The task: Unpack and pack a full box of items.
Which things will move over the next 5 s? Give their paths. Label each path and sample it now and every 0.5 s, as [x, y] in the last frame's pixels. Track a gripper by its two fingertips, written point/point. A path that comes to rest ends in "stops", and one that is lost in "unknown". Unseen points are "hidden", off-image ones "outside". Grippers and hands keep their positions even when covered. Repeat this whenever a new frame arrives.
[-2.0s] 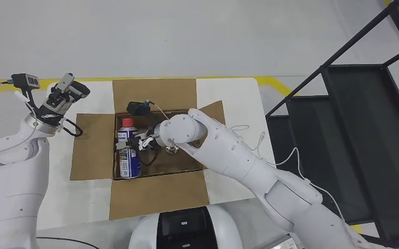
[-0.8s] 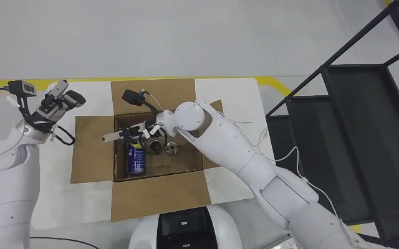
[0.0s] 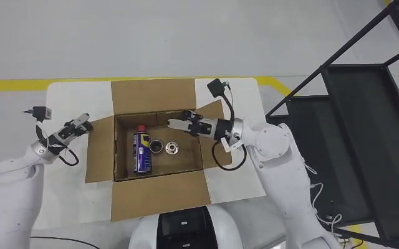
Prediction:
brown cardboard box: [157, 147] [157, 147] [157, 147] [157, 147] [158, 147] [163, 149] [164, 149] [164, 149] [163, 146] [163, 142] [162, 138]
robot's left gripper: [91, 121]/[86, 116] [101, 110]/[72, 107] [126, 107]/[105, 101] [59, 103]/[43, 99] [91, 115]/[85, 111] [109, 112]/[86, 108] [137, 115]/[131, 113] [136, 109]/[137, 115] [128, 102]/[123, 106] [133, 104]/[130, 110] [133, 101]/[132, 107]
robot's right gripper: [169, 124]/[180, 120] [213, 115]/[227, 120] [213, 126]/[227, 135] [172, 139]/[188, 138] [164, 139]/[183, 138] [162, 140]/[180, 140] [165, 146]/[186, 146] [159, 150]/[184, 150] [196, 147]/[218, 153] [196, 183]/[217, 190] [189, 186]/[197, 190]

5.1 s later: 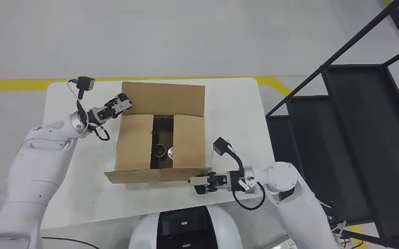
brown cardboard box: [162, 137] [162, 136] [161, 136] [161, 136] [161, 136] [161, 136] [162, 138] [164, 145] [164, 150] stops
robot's left gripper: [131, 99]/[129, 104] [95, 73]/[96, 70] [97, 72]/[110, 68] [113, 68]/[104, 61] [99, 75]/[96, 70] [123, 84]/[127, 78] [132, 93]/[136, 88] [133, 93]/[127, 86] [134, 114]/[129, 111] [139, 127]/[141, 128] [135, 139]/[135, 137]
robot's right gripper: [190, 181]/[195, 186] [177, 163]/[188, 169] [170, 161]/[184, 166] [166, 164]/[181, 168] [163, 165]/[179, 168] [162, 164]/[179, 167] [160, 164]/[176, 167] [159, 162]/[176, 165] [161, 166]/[183, 164] [167, 155]/[189, 158] [166, 151]/[191, 155]

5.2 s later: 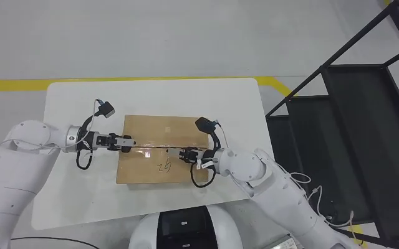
robot's right gripper: [167, 151]/[191, 155] [182, 152]/[206, 159] [191, 163]/[213, 172] [181, 155]/[203, 161] [185, 143]/[206, 149] [182, 136]/[205, 140] [178, 138]/[203, 136] [166, 145]/[193, 140] [173, 138]/[201, 136] [182, 131]/[206, 132] [191, 130]/[192, 130]

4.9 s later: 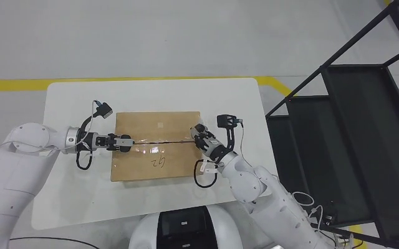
brown cardboard box: [157, 146] [155, 147] [150, 150] [145, 151] [145, 151] [150, 153] [150, 157] [148, 160] [148, 163] [149, 167] [149, 167]
robot's left gripper: [130, 144]/[132, 143] [130, 144]/[132, 143] [130, 144]/[132, 143] [128, 135]/[128, 133] [101, 125]/[103, 117] [115, 137]/[124, 131] [117, 136]/[128, 130] [121, 135]/[132, 129] [121, 135]/[133, 128] [120, 133]/[131, 126] [118, 132]/[129, 125]
robot's right gripper: [189, 128]/[193, 128] [185, 134]/[186, 134] [170, 144]/[170, 144] [161, 148]/[169, 146] [151, 150]/[181, 141] [152, 141]/[178, 135] [165, 144]/[166, 144] [153, 149]/[154, 149] [153, 153]/[154, 153] [132, 169]/[159, 154] [119, 181]/[150, 158]

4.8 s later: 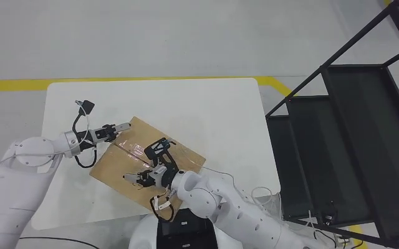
robot's left gripper: [119, 132]/[129, 125] [118, 132]/[129, 124] [110, 124]/[117, 114] [104, 123]/[110, 112] [102, 124]/[108, 112] [98, 125]/[103, 112] stops
robot's right gripper: [123, 179]/[154, 157] [117, 185]/[148, 163] [122, 181]/[151, 164] [122, 169]/[153, 155] [100, 174]/[133, 155] [90, 165]/[124, 149] [80, 157]/[113, 141] [103, 155]/[129, 125] [109, 158]/[130, 129] [112, 153]/[129, 131] [116, 146]/[116, 146]

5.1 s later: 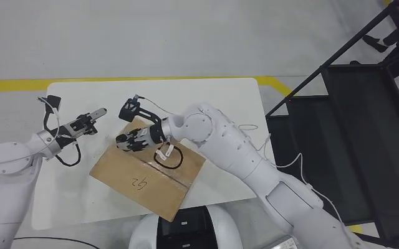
brown cardboard box: [149, 167] [149, 167] [149, 167] [148, 168] [147, 168] [145, 166] [143, 162] stops
robot's left gripper: [97, 124]/[105, 110] [97, 124]/[105, 110] [95, 123]/[102, 109] [95, 124]/[103, 109] [97, 124]/[105, 110] [97, 123]/[105, 109] [96, 122]/[103, 108] [97, 123]/[105, 109] [98, 124]/[106, 109] [91, 121]/[96, 105] [91, 121]/[96, 105]
robot's right gripper: [117, 147]/[117, 147] [124, 151]/[124, 151] [108, 161]/[108, 161] [107, 155]/[108, 155] [111, 147]/[111, 147] [115, 140]/[115, 139] [108, 145]/[124, 127] [108, 144]/[129, 117] [105, 147]/[121, 122] [108, 137]/[115, 128] [107, 145]/[124, 121]

